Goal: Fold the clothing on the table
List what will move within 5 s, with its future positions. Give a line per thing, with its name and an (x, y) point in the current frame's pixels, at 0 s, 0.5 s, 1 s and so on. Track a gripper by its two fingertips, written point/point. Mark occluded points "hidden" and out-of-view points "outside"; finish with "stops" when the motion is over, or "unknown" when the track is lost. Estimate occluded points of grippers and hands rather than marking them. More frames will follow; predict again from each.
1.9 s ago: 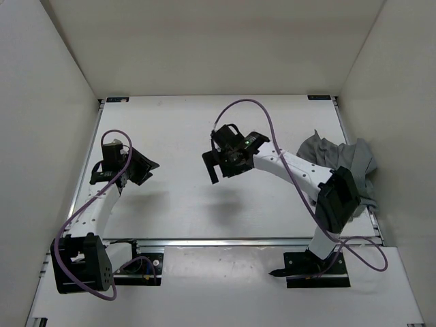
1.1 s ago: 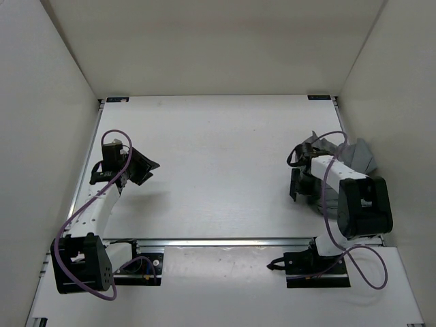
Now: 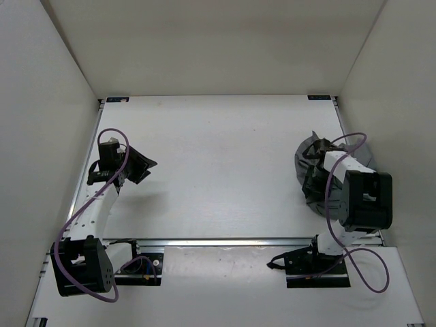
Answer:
gray pleated skirt: (335, 172) (256, 172) (222, 143) (238, 160) (238, 161) (238, 162) (219, 160) (212, 162) (215, 164) (230, 169) (235, 175)
left gripper: (157, 163)/(151, 173) (153, 163)/(147, 173) (146, 158)/(139, 168) (191, 150)/(181, 157) (202, 152)/(195, 157) (212, 154)/(207, 157) (194, 166)/(189, 170) (188, 180)/(183, 185) (184, 180)/(180, 185) (178, 149)/(171, 155) (186, 176)/(177, 183)
right gripper: (305, 193)/(310, 196) (230, 149)/(235, 151) (259, 170)/(261, 174) (263, 183)/(280, 188) (262, 183)/(273, 187) (260, 181)/(266, 185) (249, 176)/(261, 181) (230, 186)/(238, 190) (228, 193)/(232, 195) (263, 206)/(267, 209) (265, 212)/(268, 215)

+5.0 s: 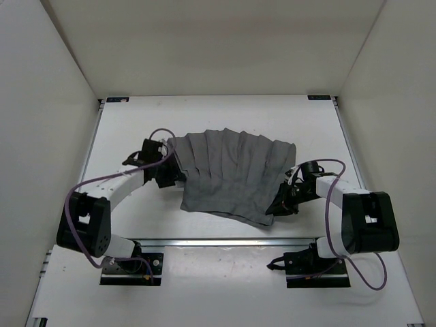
gray pleated skirt: (235, 175) (233, 175) (224, 101) (219, 165) (219, 187) (220, 171) (224, 158) (232, 160) (240, 163) (230, 167) (213, 171)
left gripper: (186, 177)/(177, 184) (193, 196)/(190, 199) (189, 76)/(185, 80) (183, 192)/(180, 195) (180, 217)/(177, 219) (179, 184)/(175, 189) (182, 159)/(177, 166) (193, 171)/(189, 176) (203, 182)/(200, 186) (203, 188)/(199, 192) (191, 189)/(184, 195)
right gripper: (265, 213)/(268, 215) (264, 213)/(268, 215) (264, 97)/(267, 100) (264, 186)/(267, 188) (267, 216)/(270, 218) (270, 180)/(276, 186) (274, 149)/(281, 158) (278, 151)/(284, 158) (281, 154)/(286, 159) (244, 163)/(249, 165) (203, 184)/(209, 183)

